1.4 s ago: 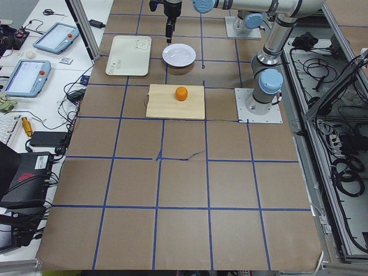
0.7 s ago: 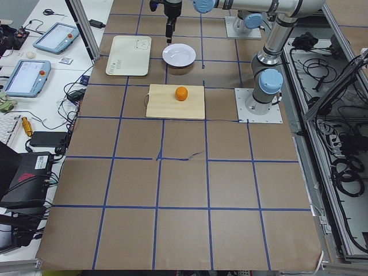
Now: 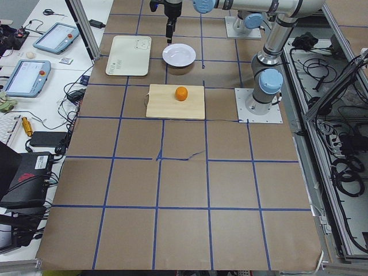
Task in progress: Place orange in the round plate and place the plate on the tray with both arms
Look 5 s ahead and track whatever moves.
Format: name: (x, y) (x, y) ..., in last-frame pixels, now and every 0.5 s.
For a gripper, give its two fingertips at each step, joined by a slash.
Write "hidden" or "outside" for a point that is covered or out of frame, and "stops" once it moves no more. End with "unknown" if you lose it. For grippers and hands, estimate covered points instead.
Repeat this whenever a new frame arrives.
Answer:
orange: (181, 94) (181, 94) (181, 94) (181, 94) (181, 94) (181, 94) (181, 94) (181, 93) (180, 93) (180, 92) (181, 76)
robot's left gripper: (170, 43)/(173, 32) (170, 44)/(173, 32) (170, 44)/(173, 33) (170, 44)/(173, 33) (172, 47)/(175, 35) (179, 65)/(181, 54) (185, 85)/(186, 74) (181, 94)/(183, 83) (181, 98)/(183, 87) (180, 96)/(182, 88) (177, 83)/(177, 75)

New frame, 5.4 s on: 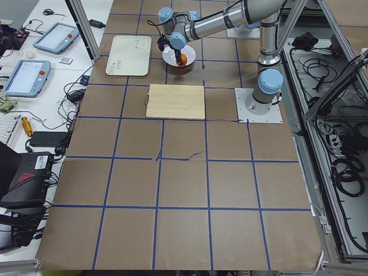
robot's left gripper: (182, 65)/(181, 57) (183, 57)/(182, 49) (181, 57)/(180, 47) (173, 51)/(172, 41) (171, 39)/(171, 28) (172, 30)/(173, 19) (170, 33)/(172, 22) (170, 37)/(171, 26) stops
robot's right gripper: outside outside outside outside (169, 13)/(171, 8) (177, 34)/(178, 31) (180, 43)/(182, 41) (182, 47)/(183, 45) (182, 49)/(184, 46) (183, 51)/(184, 49) (183, 51)/(184, 50)

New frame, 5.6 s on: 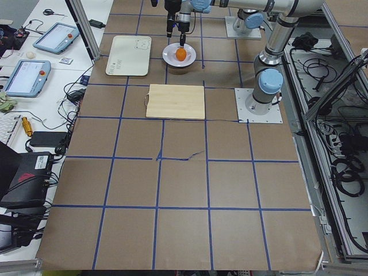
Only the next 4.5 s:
orange: (181, 55) (175, 51) (168, 48) (152, 47) (134, 50) (129, 53) (126, 53) stops
white round plate: (179, 55) (173, 51) (167, 48) (151, 47) (133, 50) (129, 52) stops
robot's right gripper: (183, 51)/(183, 50) (180, 49)/(180, 48) (175, 45)/(175, 45) (156, 38)/(156, 37) (137, 44)/(138, 44) (135, 44)/(136, 44) (134, 29)/(139, 27) (144, 6)/(148, 1) outside outside

